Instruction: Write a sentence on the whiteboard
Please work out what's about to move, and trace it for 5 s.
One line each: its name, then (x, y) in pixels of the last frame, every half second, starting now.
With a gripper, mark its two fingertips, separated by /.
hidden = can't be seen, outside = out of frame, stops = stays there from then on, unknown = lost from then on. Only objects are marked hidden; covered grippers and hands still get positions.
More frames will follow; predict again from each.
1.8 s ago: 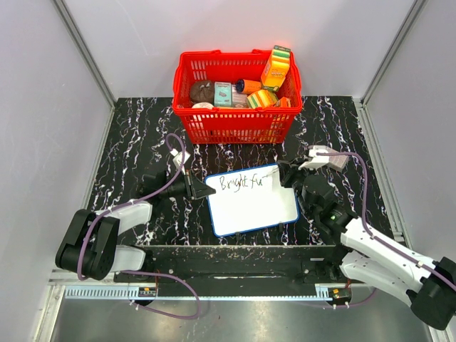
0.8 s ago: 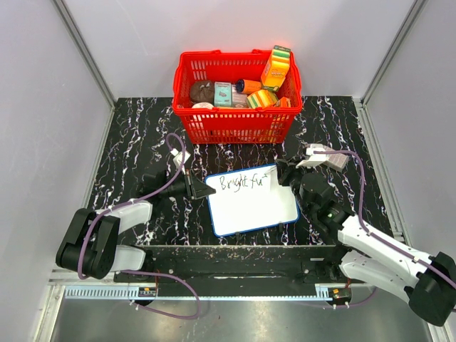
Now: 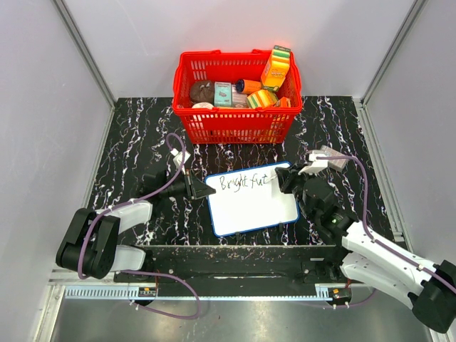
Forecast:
robot's right gripper: (278, 168)/(280, 168) (280, 169)/(282, 169) (283, 159)/(285, 159) (282, 160)/(284, 160) (282, 160)/(283, 160) (283, 163)/(284, 163) (283, 167)/(285, 167) (285, 167)/(287, 167) (287, 164)/(289, 164) stops

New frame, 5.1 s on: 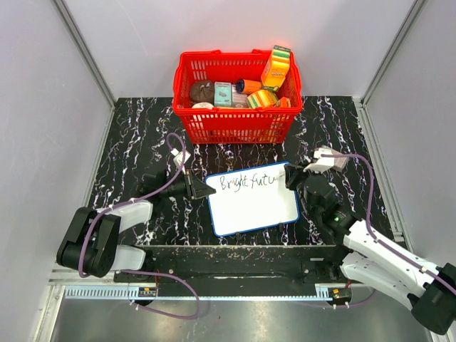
robot's right gripper: (288, 164)/(289, 165) (289, 168)/(290, 168) (291, 163)/(292, 163) (287, 159)/(288, 159) (288, 160)/(290, 160) (289, 165)/(290, 166) (289, 165)/(290, 165) (289, 162)/(290, 162) (290, 158)/(292, 158) (293, 160)/(295, 160) (296, 161)/(298, 161)

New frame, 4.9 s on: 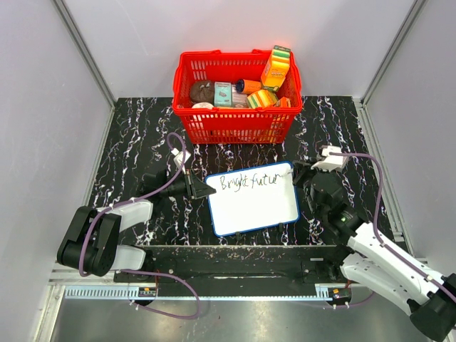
white marker pen: (295, 170) (294, 169) (292, 169) (294, 168) (295, 167) (293, 167) (294, 171) (296, 172) (300, 171) (303, 169) (305, 168)
robot's right gripper: (296, 161)/(298, 161) (294, 162)/(295, 163) (294, 162)/(295, 162) (296, 160)/(298, 160) (297, 158)/(299, 158) (294, 159)/(296, 159) (295, 165)/(297, 165) (297, 166)/(299, 166) (303, 162)/(305, 162) stops

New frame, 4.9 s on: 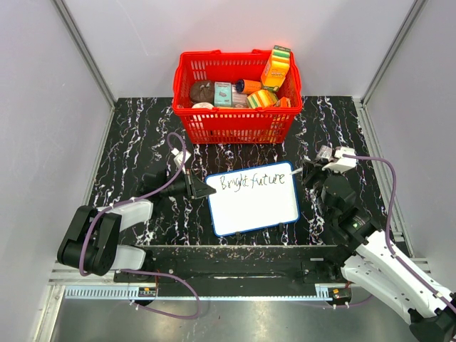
robot's right gripper: (306, 160)/(307, 160) (305, 160)/(307, 161) (305, 160)/(307, 161) (305, 160)/(307, 160) (303, 161)/(304, 161) (299, 159)/(301, 159) (300, 160)/(301, 161) (300, 160)/(301, 161) (299, 163)/(300, 163) (301, 165)/(302, 166) (298, 166)/(300, 166)

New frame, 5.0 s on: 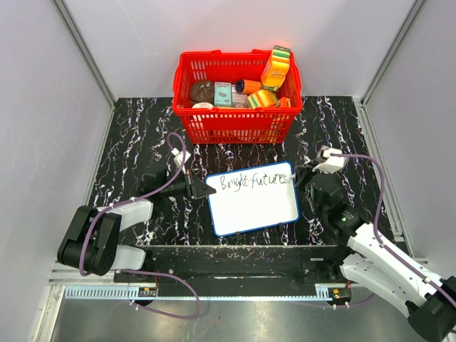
white marker pen: (298, 172) (303, 172) (265, 183) (242, 194) (237, 192) (237, 194) (235, 197) (234, 198) (233, 199) (233, 202) (235, 206)
robot's right gripper: (298, 166)/(300, 167) (302, 165)/(304, 165) (263, 176)/(265, 175) (235, 189)/(237, 188) (232, 186)/(234, 185) (233, 187)/(235, 187) (231, 190)/(233, 190) (230, 190)/(231, 190) (228, 192)/(230, 191) (228, 195)/(230, 195) (229, 201)/(231, 201)

